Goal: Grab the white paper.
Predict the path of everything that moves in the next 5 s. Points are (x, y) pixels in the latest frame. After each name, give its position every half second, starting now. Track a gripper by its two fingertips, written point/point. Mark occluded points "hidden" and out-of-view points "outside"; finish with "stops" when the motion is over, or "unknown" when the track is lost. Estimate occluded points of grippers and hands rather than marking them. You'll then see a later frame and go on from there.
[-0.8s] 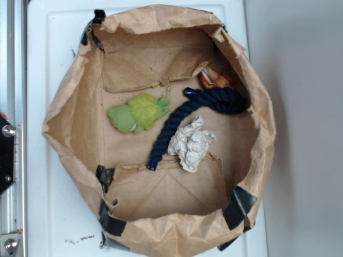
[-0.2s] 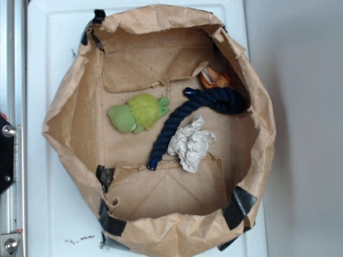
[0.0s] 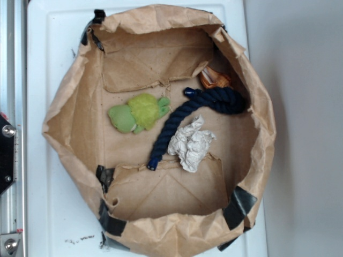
black robot gripper: outside (69, 185)/(80, 91) (149, 163)/(156, 75) (165, 165)/(172, 77) (181, 166)/(187, 79) (192, 166)/(197, 80) (170, 172)/(180, 101) (178, 180)/(186, 109) (186, 178)/(197, 118) (190, 169)/(200, 128) (189, 163)/(196, 137)

